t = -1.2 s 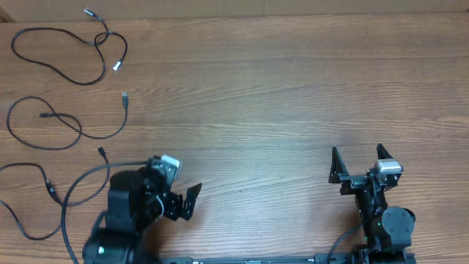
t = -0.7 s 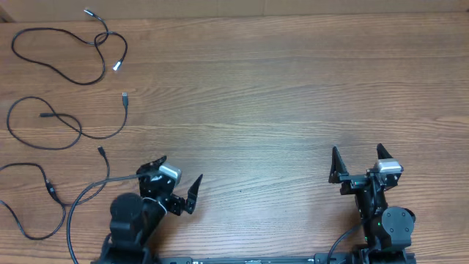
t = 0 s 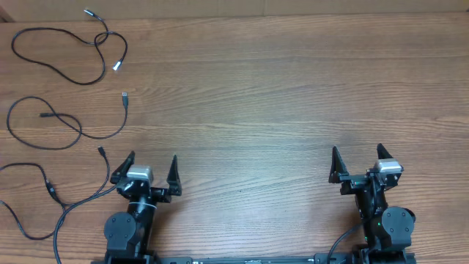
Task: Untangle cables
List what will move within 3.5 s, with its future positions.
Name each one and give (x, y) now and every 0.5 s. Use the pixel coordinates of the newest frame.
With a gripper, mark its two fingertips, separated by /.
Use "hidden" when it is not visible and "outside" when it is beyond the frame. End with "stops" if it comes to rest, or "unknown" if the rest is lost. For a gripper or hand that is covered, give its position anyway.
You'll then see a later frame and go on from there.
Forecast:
robot's left gripper: (135, 154)/(173, 157) (121, 157)/(160, 153) stops

